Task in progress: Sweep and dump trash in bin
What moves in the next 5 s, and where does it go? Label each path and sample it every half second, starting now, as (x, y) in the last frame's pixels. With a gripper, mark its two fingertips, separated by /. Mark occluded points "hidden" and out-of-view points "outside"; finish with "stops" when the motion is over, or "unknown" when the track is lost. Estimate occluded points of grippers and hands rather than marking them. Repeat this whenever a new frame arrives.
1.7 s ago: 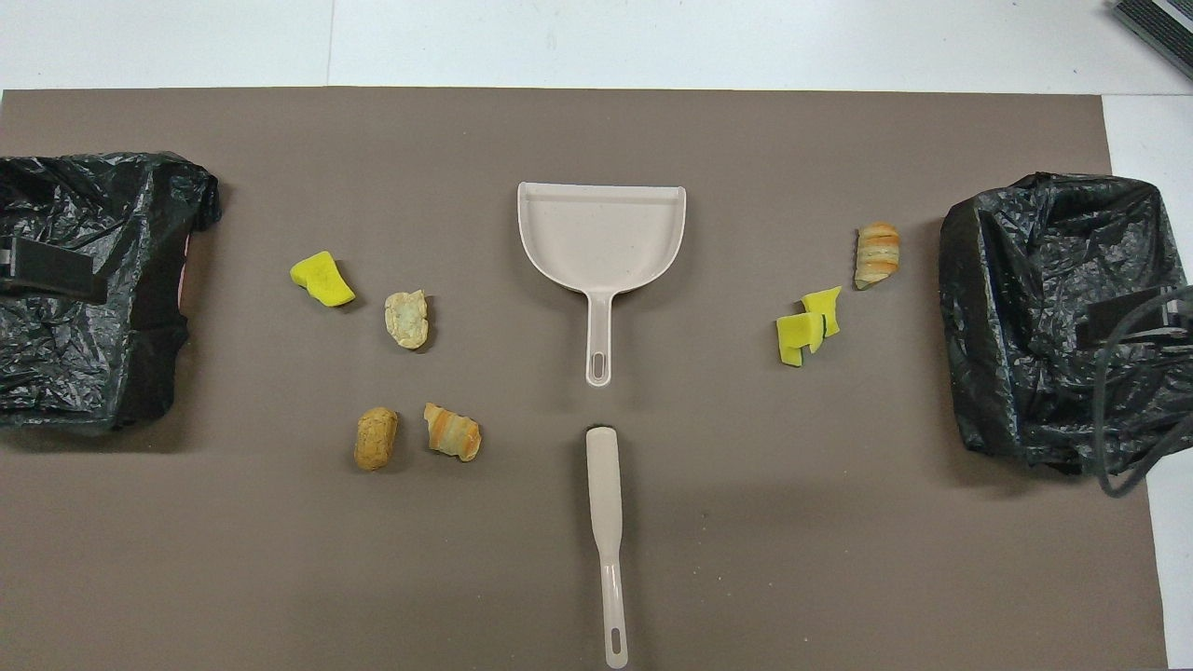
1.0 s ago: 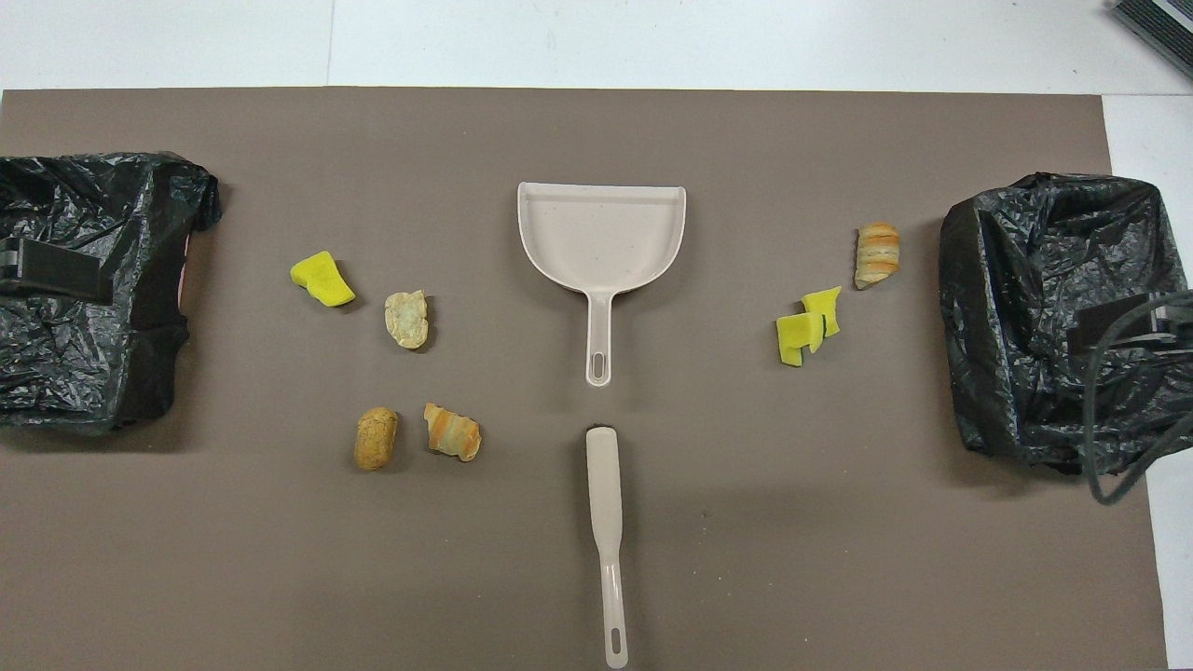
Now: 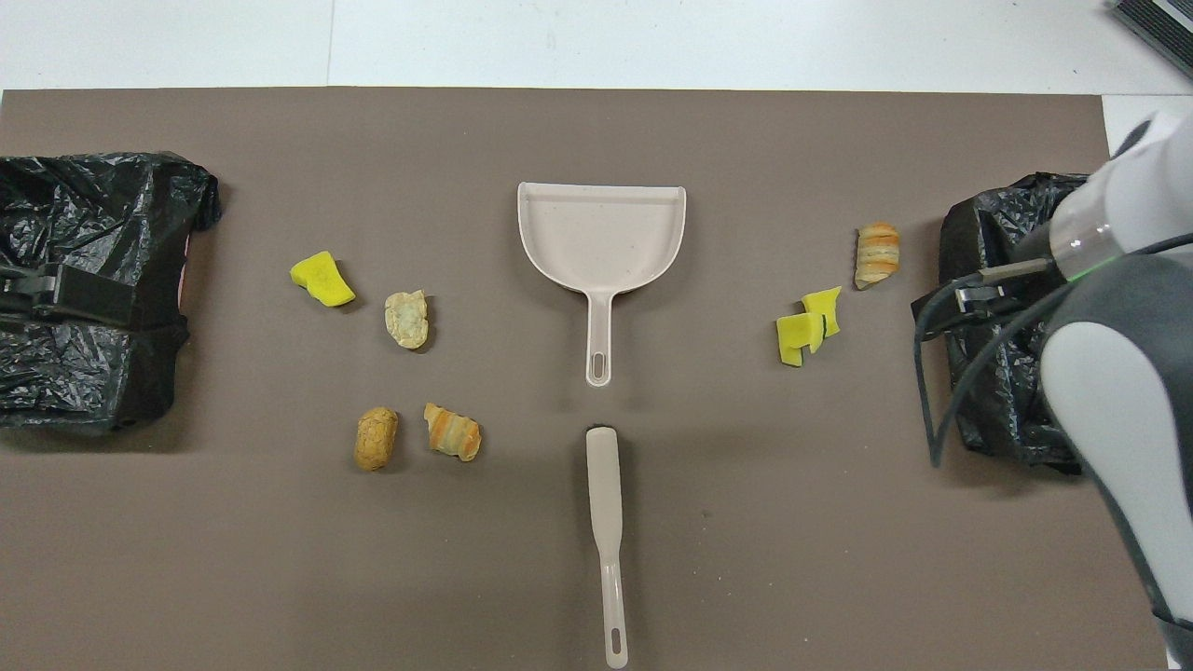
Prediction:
beige dustpan: (600, 257) (600, 257) (600, 257) (600, 257) (600, 257) (598, 259) (616, 231) (657, 248) (704, 285) (737, 313) (740, 330)
robot's left gripper: (128, 318)/(16, 320) (116, 319)/(2, 320) (125, 320)/(11, 320) (142, 342)/(30, 341) (181, 363)/(71, 356) (244, 409)/(141, 393) (331, 472)/(235, 444) (475, 509)/(385, 493) (574, 570)/(491, 563) (647, 612)/(572, 607) (644, 610)/(584, 605)
robot's right gripper: (1027, 315)/(931, 329) (825, 281)/(743, 295) (673, 285)/(597, 287) (615, 306)/(546, 302) (624, 326)/(564, 324) (604, 342)/(581, 342) (648, 313)/(623, 316) (718, 326)/(695, 337) (815, 341)/(799, 361) (862, 328)/(856, 351) (854, 336)/(849, 361)

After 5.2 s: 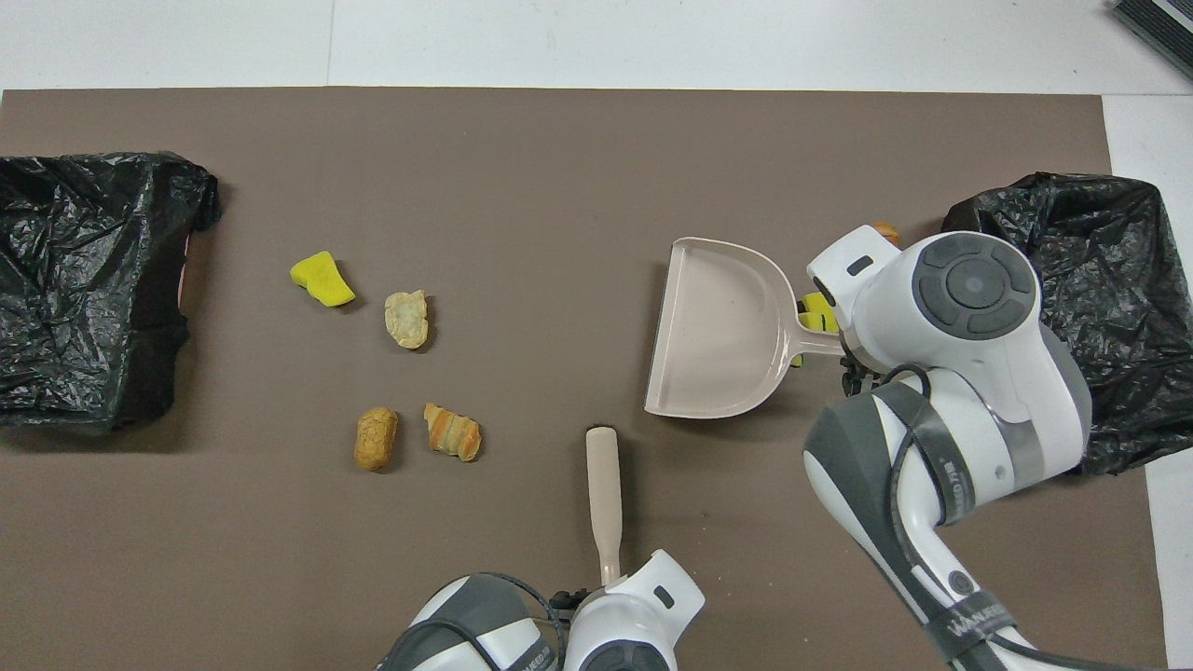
beige dustpan: (738, 332) (736, 333) (729, 338) (720, 344) (691, 367) (665, 381) (656, 384) (641, 382) stops
beige hand brush: (608, 541) (608, 541) (586, 529) (500, 479) (368, 400) (277, 334) (272, 315) (364, 342) (452, 381) (526, 427) (435, 464)
yellow and green sponge: (322, 280) (322, 280) (322, 280) (322, 280) (322, 280) (322, 280) (334, 281) (422, 290) (510, 311) (570, 337) (586, 334)
pale bread piece: (406, 319) (406, 319) (406, 319) (406, 319) (406, 319) (406, 319) (406, 319) (444, 334) (479, 356) hidden (541, 410)
robot's left gripper: (641, 599)/(587, 596) (631, 577)/(600, 576) (614, 581)/(593, 580) (524, 524)/(503, 523) (378, 441)/(357, 443) (271, 362)/(250, 364) (272, 352)/(252, 354) (367, 376)/(348, 374) (454, 425)/(436, 420) (526, 472)/(506, 468) (444, 503)/(421, 503)
robot's right gripper: (852, 333)/(849, 358) (849, 333)/(846, 358) (841, 335)/(838, 361) (826, 339)/(824, 365) (802, 351)/(802, 376) (767, 366)/(768, 390) (758, 363)/(760, 387) (740, 359)/(742, 382) stops

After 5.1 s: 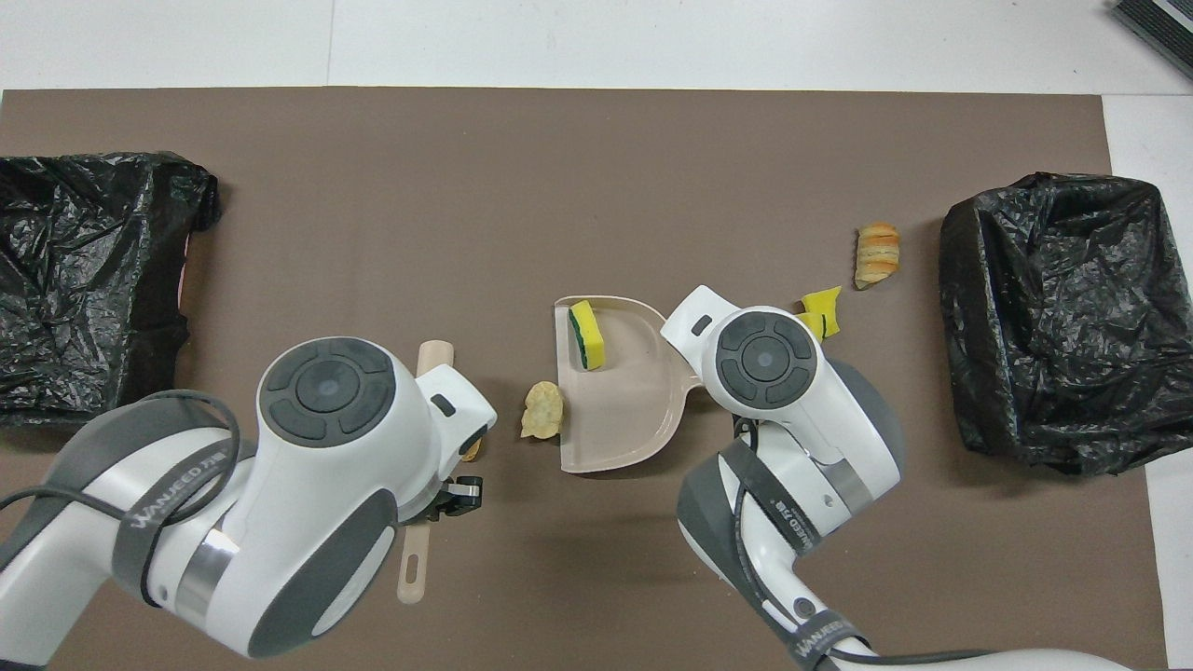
beige dustpan: (632, 382) (631, 382) (620, 390) (614, 391) (598, 388) (599, 386) (626, 366) (702, 350) (843, 343) (1010, 344) (1128, 341)
beige hand brush: (425, 468) (319, 489) (333, 498) (435, 501) (527, 501) (552, 488) (533, 516) (541, 571) (567, 610) stops
yellow and green sponge: (587, 334) (587, 334) (576, 339) (574, 339) (571, 330) (577, 326) (602, 306) (670, 288) (802, 277) (964, 275) (1096, 273)
pale bread piece: (541, 410) (540, 410) (535, 414) (540, 409) (585, 379) (606, 358) (631, 340) (705, 321) (844, 309) (1007, 308) (1131, 310)
brown bread roll: hidden (377, 438) (382, 437) (446, 426) (549, 420) (573, 395) (589, 380) (664, 366) (806, 361) (973, 362) (1095, 358)
striped croissant piece: (451, 432) (451, 432) (454, 432) (490, 432) (592, 432) (606, 420) (629, 402) (707, 386) (856, 381) (1023, 381) (1140, 376)
robot's left gripper: (433, 507)/(410, 507) (331, 524)/(308, 530) (353, 529)/(333, 539) (460, 532)/(442, 539) (548, 535)/(529, 539) (572, 523)/(553, 526) (537, 547)/(516, 549) (554, 631)/(533, 632) outside (589, 669)/(569, 669) (589, 668)/(569, 669)
robot's right gripper: (735, 359)/(737, 382) (734, 359)/(736, 383) (721, 364)/(724, 388) (720, 365)/(722, 389) (702, 371)/(703, 394) (701, 369)/(702, 393) (718, 351)/(718, 375) (812, 313)/(815, 339) (963, 289)/(970, 315) (1179, 294)/(1190, 322) outside

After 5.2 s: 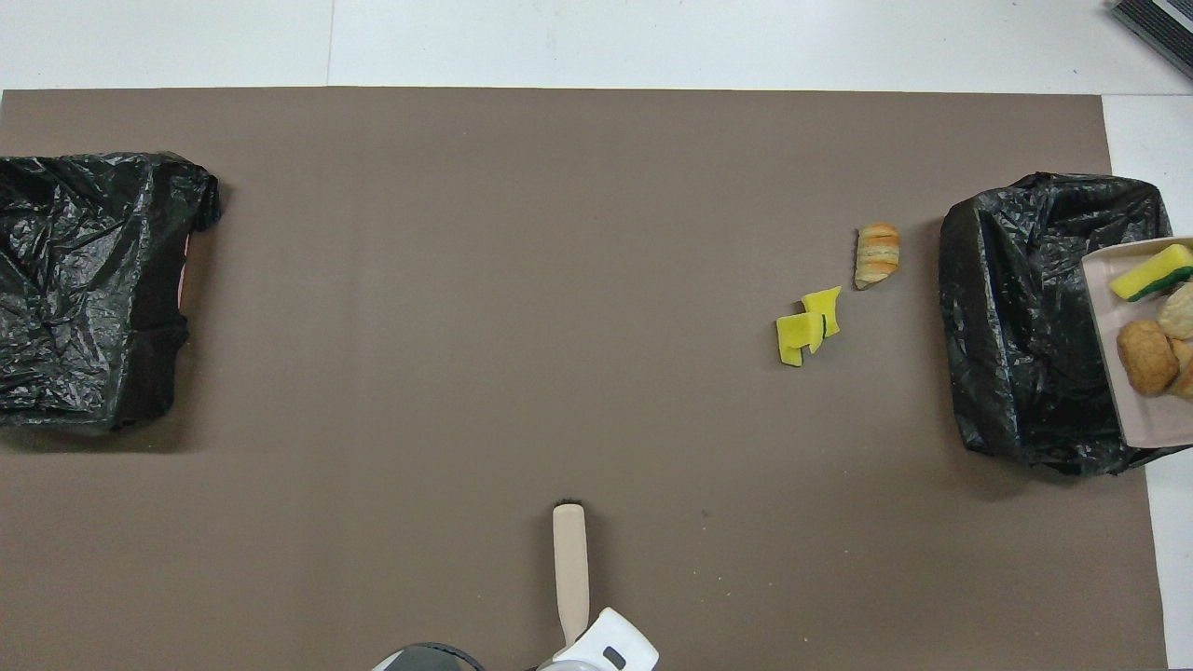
beige dustpan: (1178, 339) (1182, 325) (1187, 300) (1189, 280) (1185, 299) (1180, 309) (1110, 279) (993, 233) (855, 213) (739, 232) (648, 262)
yellow and green sponge: (1152, 272) (1165, 271) (1167, 281) (1176, 270) (1161, 337) (1115, 339) (1044, 339) (1025, 342) (1021, 339) hidden (1020, 335)
pale bread piece: (1184, 311) (1138, 314) (1080, 331) (1077, 332) (1077, 332) (1077, 332) hidden (1077, 332) hidden hidden (1077, 332)
brown bread roll: (1146, 356) (1063, 361) (1047, 356) (1046, 356) (1046, 356) (1046, 356) (1046, 356) (1046, 356) hidden hidden (1046, 356)
striped croissant piece: (1189, 375) (1146, 371) (1072, 412) (1068, 414) (1068, 414) (1068, 414) (1068, 414) (1068, 414) (1068, 414) hidden (1068, 414)
robot's left gripper: (589, 668)/(569, 669) (589, 667)/(569, 669) (592, 664)/(562, 667) (597, 646)/(543, 652) (541, 533)/(461, 536) (437, 428)/(342, 427) (253, 386)/(136, 378) (174, 335)/(55, 329) (142, 325)/(21, 318) (118, 322)/outside (110, 322)/outside
robot's right gripper: outside outside outside outside outside outside outside (1160, 278)/(1144, 306) (940, 319)/(913, 331) (770, 328)/(744, 330) (652, 358)/(629, 358)

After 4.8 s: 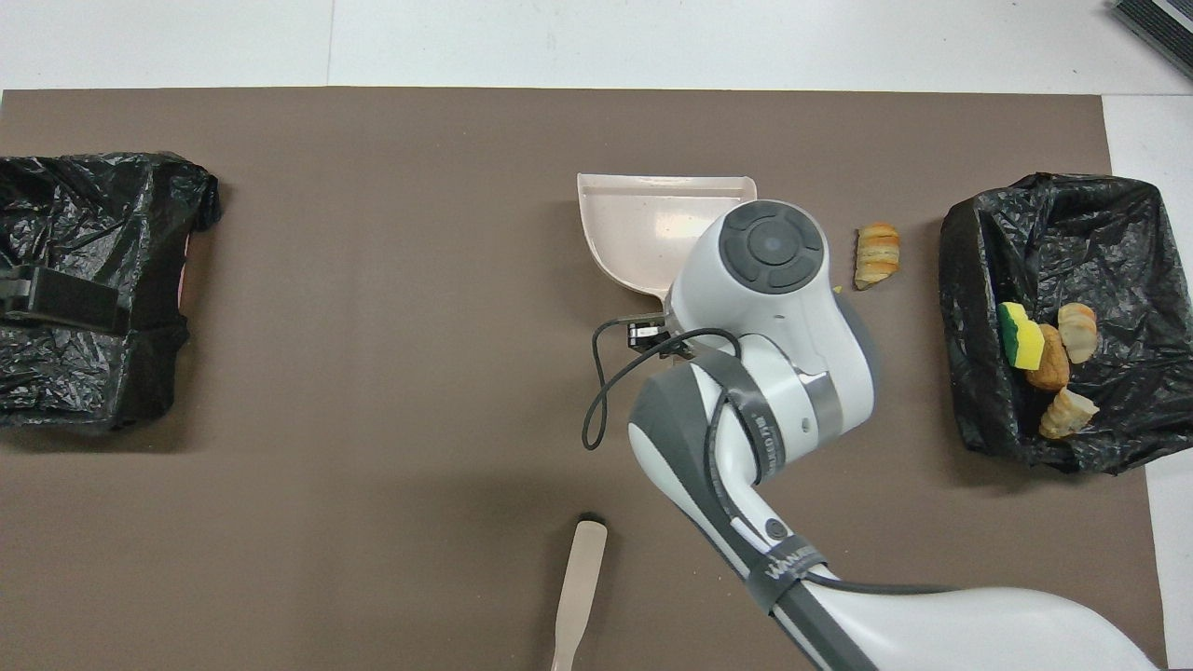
beige dustpan: (671, 252) (611, 278) stops
beige hand brush: (574, 613) (574, 613) (574, 613) (574, 613) (574, 613) (574, 613) (574, 613) (572, 613) (598, 608) (645, 598) (734, 578)
robot's left gripper: (113, 321)/outside (90, 324)/outside (75, 329)/outside (54, 327)/outside (50, 327)/outside (131, 329)/(14, 317) (388, 345)/(294, 327) (523, 379)/(438, 365) (623, 383)/(550, 375) (645, 382)/(575, 374) (644, 375)/(576, 368)
robot's right gripper: (689, 347)/(665, 348) (622, 371)/(590, 371) (646, 374)/(573, 372) (636, 470)/(558, 464) (620, 580)/(541, 575) (606, 647)/(531, 638) outside/(525, 667) outside/(535, 663) (574, 669)/(555, 665) (632, 654)/(612, 647) (726, 617)/(706, 608)

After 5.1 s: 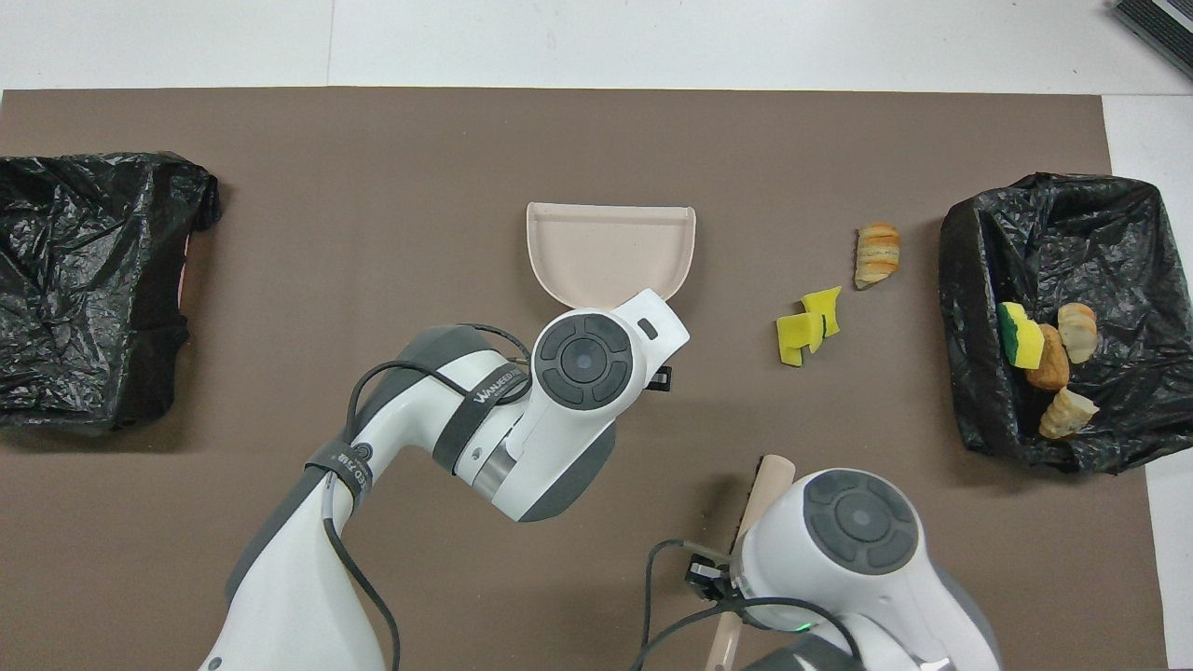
beige dustpan: (611, 280) (611, 280) (617, 265) (596, 284) (600, 321) (625, 363) (630, 384) (624, 388) (620, 394) stops
beige hand brush: (744, 576) (882, 532) (1006, 478) (1012, 382) (978, 321) (936, 298) (871, 322) (843, 331) (871, 321) (824, 358) (729, 401)
striped croissant piece: (876, 255) (876, 255) (876, 255) (876, 255) (876, 255) (876, 255) (856, 259) (794, 293) (798, 292) (777, 304) (693, 339)
yellow sponge scrap: (822, 311) (822, 311) (822, 311) (822, 311) (822, 311) (822, 311) (816, 311) (777, 341) (778, 342) (770, 349) (688, 384)
yellow sponge scrap: (798, 337) (798, 337) (798, 337) (798, 337) (798, 337) (798, 337) (798, 337) (779, 376) (779, 377) (777, 380) (708, 403)
robot's left gripper: (644, 375)/(576, 368) (634, 365)/(599, 361) (608, 357)/(584, 351) (534, 360)/(514, 344) (509, 372)/(497, 350) (536, 411)/(526, 387) (540, 433)/(531, 410) (535, 442)/(525, 419) (530, 449)/(520, 426) (527, 455)/(517, 431) (525, 457)/(514, 433)
robot's right gripper: (738, 614)/(717, 605) (877, 567)/(855, 563) (1022, 505)/(1001, 508) (1048, 409)/(1027, 416) (1001, 341)/(982, 349) (961, 324)/(942, 332) (893, 347)/(876, 354) (869, 361)/(851, 368) (895, 352)/(877, 358) (845, 386)/(827, 391) (744, 434)/(726, 436)

